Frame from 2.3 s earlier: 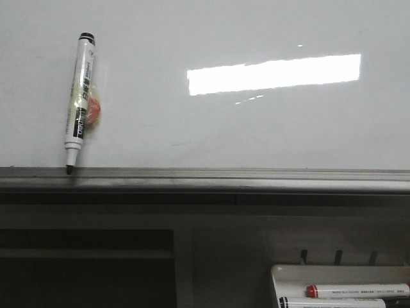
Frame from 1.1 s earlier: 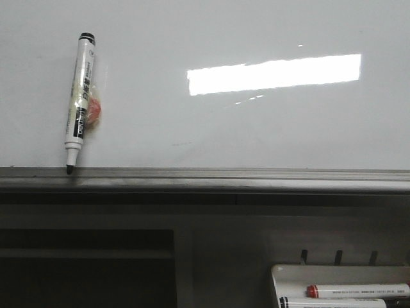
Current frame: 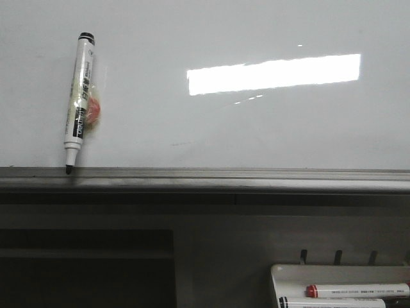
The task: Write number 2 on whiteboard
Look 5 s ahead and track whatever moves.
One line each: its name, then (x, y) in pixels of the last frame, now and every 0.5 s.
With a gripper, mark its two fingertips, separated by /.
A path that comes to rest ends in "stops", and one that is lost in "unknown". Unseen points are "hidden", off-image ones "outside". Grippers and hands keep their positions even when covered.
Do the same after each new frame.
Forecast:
black whiteboard marker with taped red magnet: (80, 99) (80, 99) (80, 99) (80, 99) (80, 99) (91, 90) (119, 66) (193, 109) (191, 113) (188, 115) (182, 100)
left black gripper: outside outside outside (62, 87)/(26, 78) (96, 129)/(67, 115) (106, 128)/(86, 115) (121, 123)/(105, 113) (146, 180)/(133, 153) (145, 185)/(131, 155) (145, 195)/(131, 152) (142, 186)/(121, 106)
right black gripper: outside outside outside outside outside outside outside (395, 87)/(407, 67) (286, 113)/(296, 88) (198, 130)/(208, 102) (198, 107)/(205, 84)

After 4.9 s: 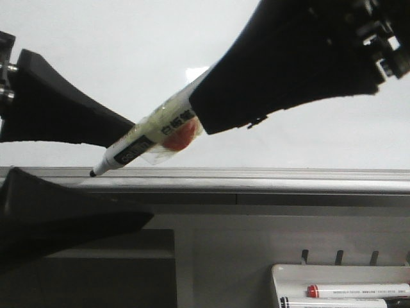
black whiteboard marker with taped red magnet: (183, 108) (192, 63) (220, 6) (209, 6) (198, 7) (199, 5) (218, 2) (221, 37) (213, 80) (242, 93) (270, 81)
left black gripper: (150, 217)/(133, 132) (126, 124)/(98, 53) outside outside outside outside outside outside outside outside outside
right black gripper: (199, 116)/(205, 92) (210, 66)/(215, 48) (242, 5)/(241, 0) (226, 7)/(228, 0) (211, 8)/(214, 0) (201, 9)/(206, 0) outside outside (230, 78)/(232, 62) (262, 92)/(264, 74) (297, 77)/(299, 58)

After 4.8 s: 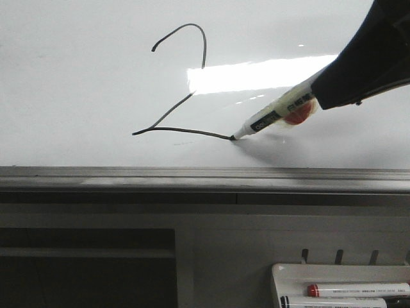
black whiteboard marker with taped red magnet: (292, 101) (236, 53) (154, 44) (147, 34) (117, 25) (81, 17) (73, 72) (34, 63) (36, 65) (48, 73) (48, 76)
left black gripper: outside outside (111, 90)/(84, 46) (121, 92)/(105, 63) (107, 82)/(90, 62) (87, 71)/(67, 58) (82, 116)/(69, 95) (54, 109)/(39, 85) (57, 112)/(44, 83) (72, 117)/(57, 83) (81, 97)/(50, 72)
right black gripper: (318, 98)/(320, 80) (266, 46)/(267, 25) (176, 44)/(177, 19) (170, 29)/(168, 6) outside outside outside outside outside outside outside

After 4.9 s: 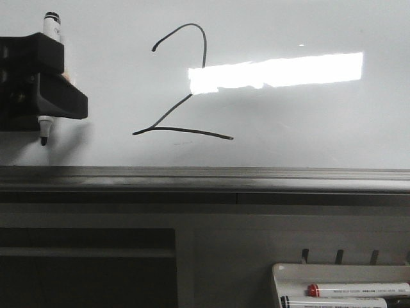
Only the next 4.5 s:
left black gripper: (86, 107)/(59, 71) (60, 55)/(14, 76) outside outside outside outside outside outside outside outside

